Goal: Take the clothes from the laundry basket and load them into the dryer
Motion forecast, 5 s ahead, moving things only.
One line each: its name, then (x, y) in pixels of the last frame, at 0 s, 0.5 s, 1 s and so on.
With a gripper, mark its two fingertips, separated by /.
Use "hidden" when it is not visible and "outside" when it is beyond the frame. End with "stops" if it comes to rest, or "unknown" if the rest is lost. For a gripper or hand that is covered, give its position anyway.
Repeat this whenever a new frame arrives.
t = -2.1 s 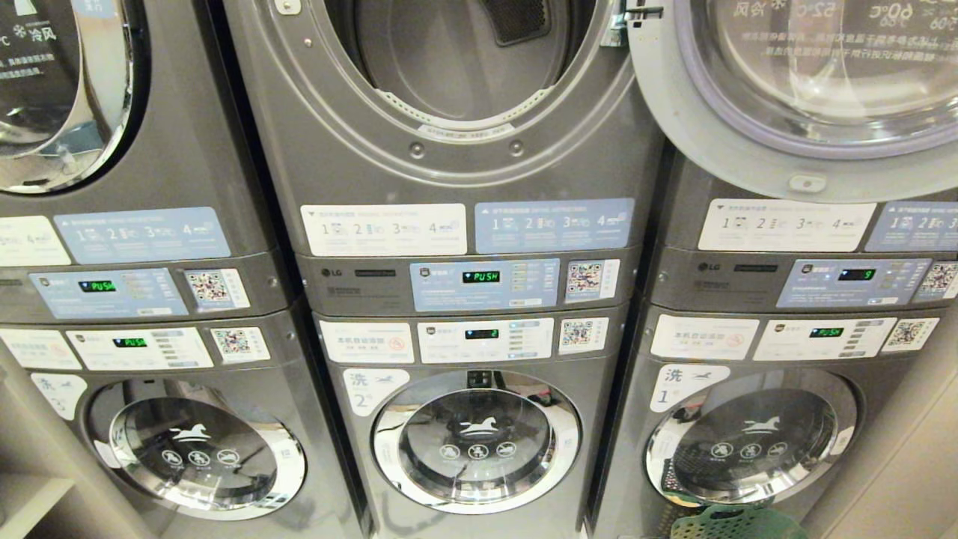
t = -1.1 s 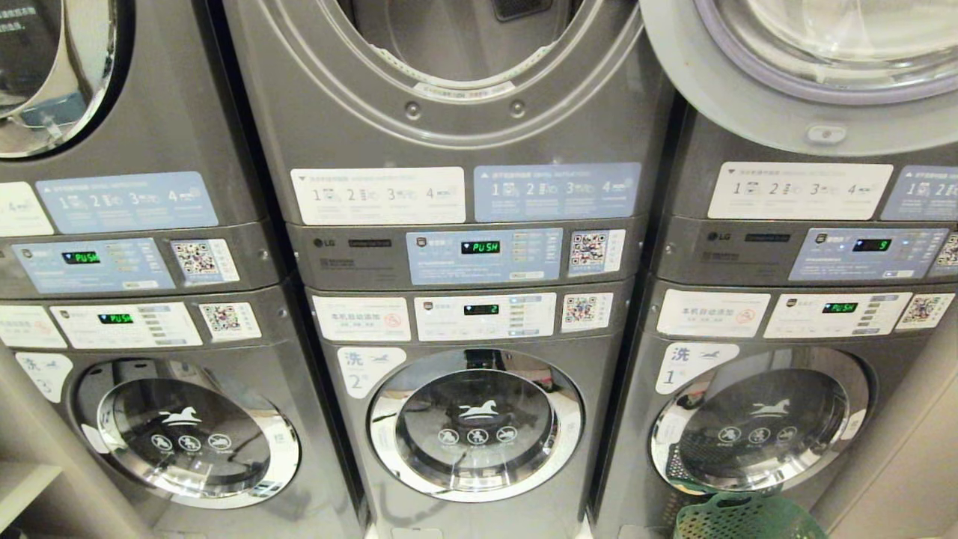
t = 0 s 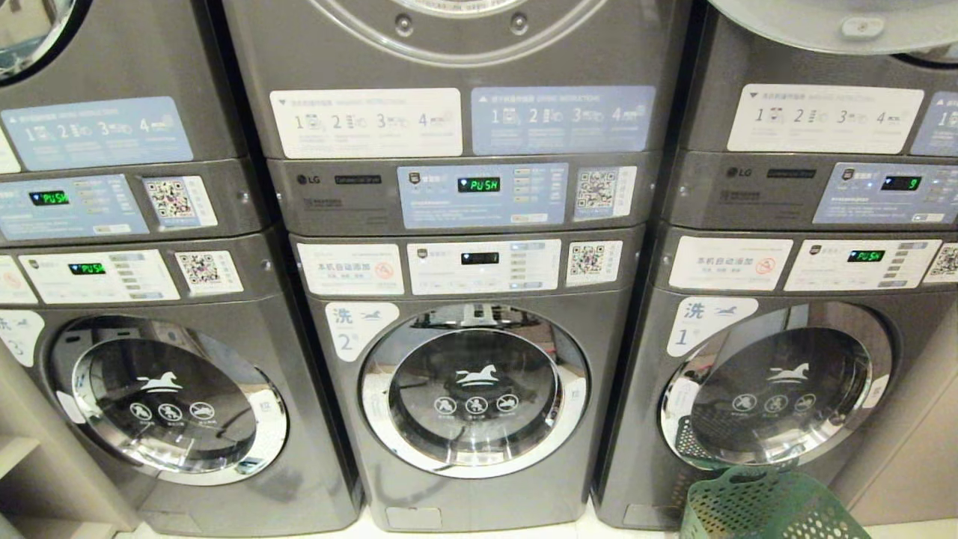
yellow garment: hidden (738, 536) (753, 529) (763, 534) (742, 530) (720, 525) (687, 523) (648, 524) (629, 524) (633, 535) (633, 536)
green perforated laundry basket: (771, 520) (788, 514) (804, 506) (816, 495) (795, 492) (770, 489) (738, 488) (700, 488) (683, 488) (692, 503) (693, 505)

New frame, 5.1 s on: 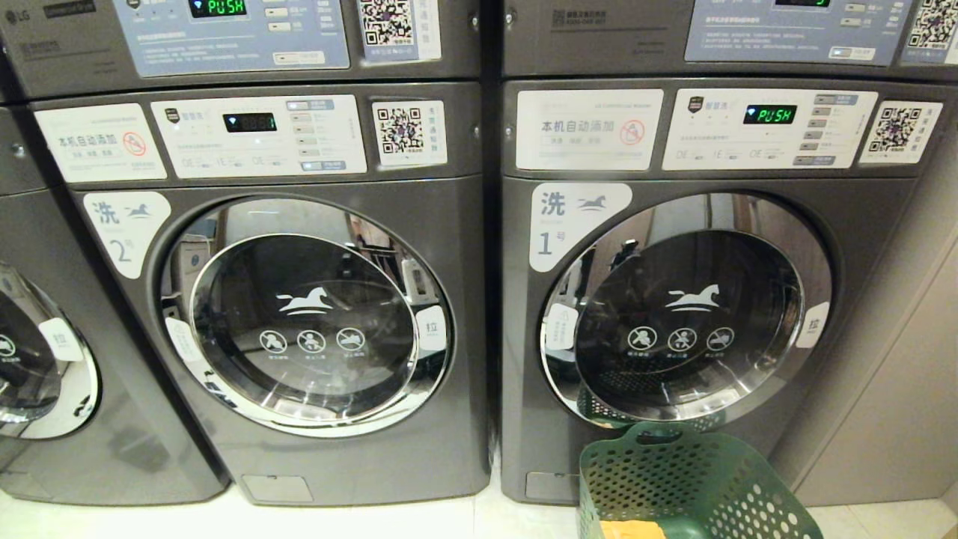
yellow garment: (633, 536) (635, 524) (637, 506) (638, 487) (640, 466) (644, 447) (648, 432) stops
green perforated laundry basket: (693, 505) (699, 496) (705, 482) (713, 467) (721, 454) (731, 444) (741, 438) stops
right gripper: outside outside outside outside outside outside outside outside (844, 490)/(915, 391) (764, 476)/(815, 393) (742, 470)/(782, 396)

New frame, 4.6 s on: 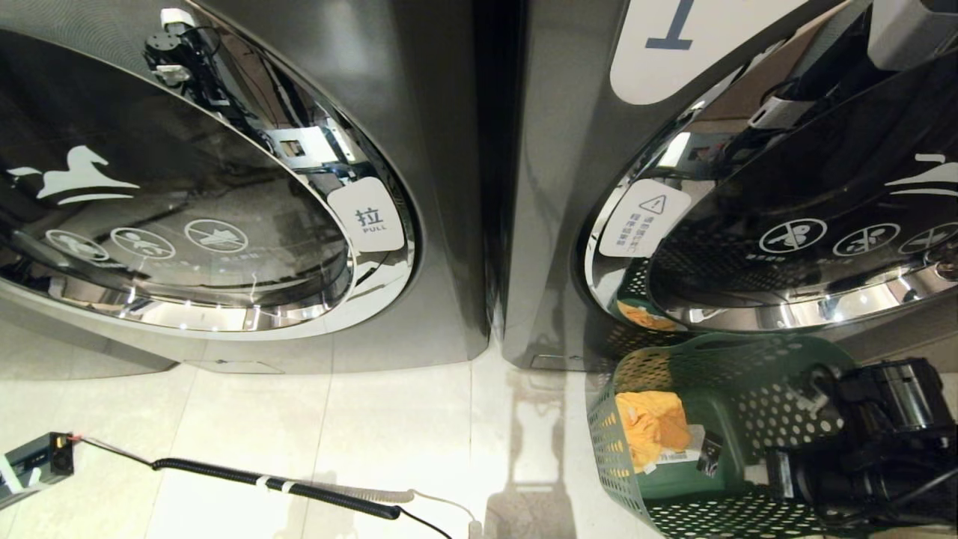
yellow garment: (650, 428) (650, 428) (650, 428) (650, 428) (650, 428) (650, 428) (650, 428) (659, 427) (671, 426) stops
green perforated laundry basket: (744, 437) (744, 437) (744, 437) (744, 437) (744, 437) (744, 437) (744, 437) (754, 437) (765, 437) (773, 437) (774, 437)
right gripper: (745, 473)/(792, 394) (742, 470)/(780, 397) (738, 466)/(767, 401) (741, 472)/(767, 406) (755, 482)/(792, 412) (741, 472)/(792, 409) (730, 456)/(789, 406) (714, 451)/(771, 411) (735, 444)/(786, 406) (729, 446)/(780, 410) (713, 440)/(763, 412)

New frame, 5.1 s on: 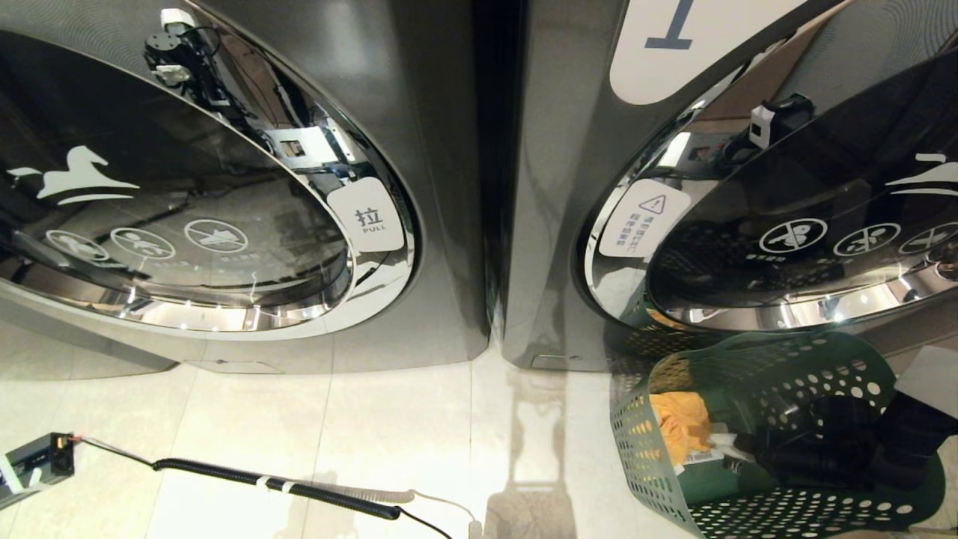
yellow garment: (678, 427) (678, 427) (680, 427) (678, 427) (677, 427) (678, 429) (679, 432) (682, 434) (723, 436) (791, 437) (859, 444)
right gripper: (708, 437)/(759, 412) (697, 428)/(738, 418) (692, 415)/(721, 440) (678, 415)/(710, 443) (665, 415)/(698, 446) (667, 417)/(694, 441) (671, 421)/(692, 435) (675, 423)/(690, 429) (693, 415)/(708, 422) (748, 417)/(761, 425) (805, 433)/(817, 442)

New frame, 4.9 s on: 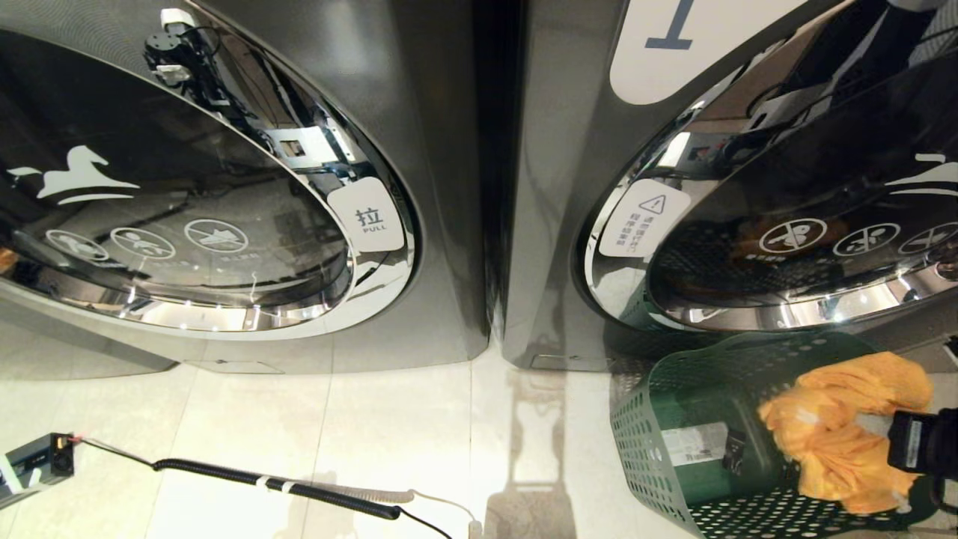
yellow garment: (847, 428) (890, 487) (905, 524) (912, 531) (911, 532) (910, 532) (905, 529) (907, 529) (911, 530) stops
green perforated laundry basket: (774, 437) (774, 437) (774, 437) (774, 437) (767, 440) (757, 447) (745, 461) (738, 471) (731, 481) (744, 487) (779, 488)
right gripper: (795, 415)/(807, 424) (833, 482)/(847, 491) outside outside outside outside outside outside outside outside outside

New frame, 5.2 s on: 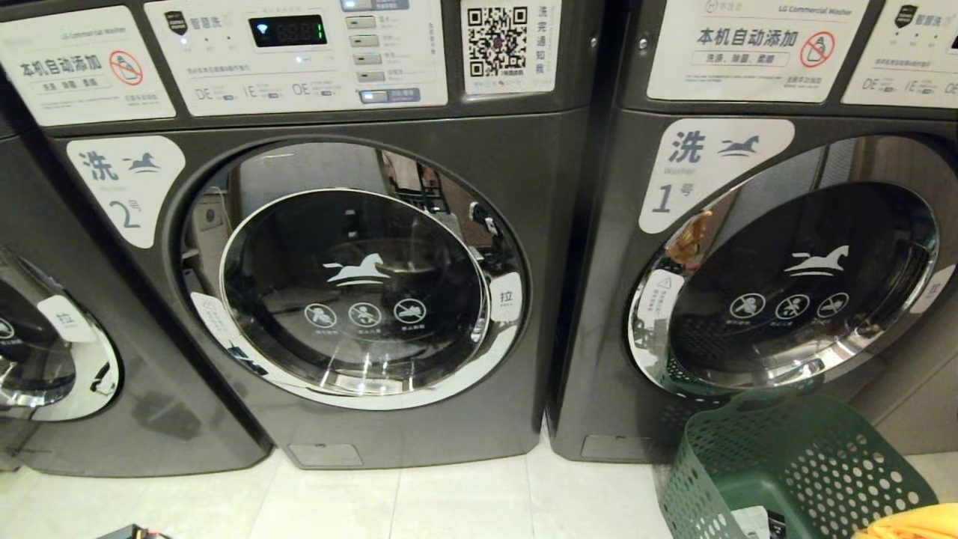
green perforated laundry basket: (793, 488) (832, 487) (865, 485) (879, 488) (901, 515) (915, 521) (920, 521) (924, 521) (927, 521) (931, 521) hidden

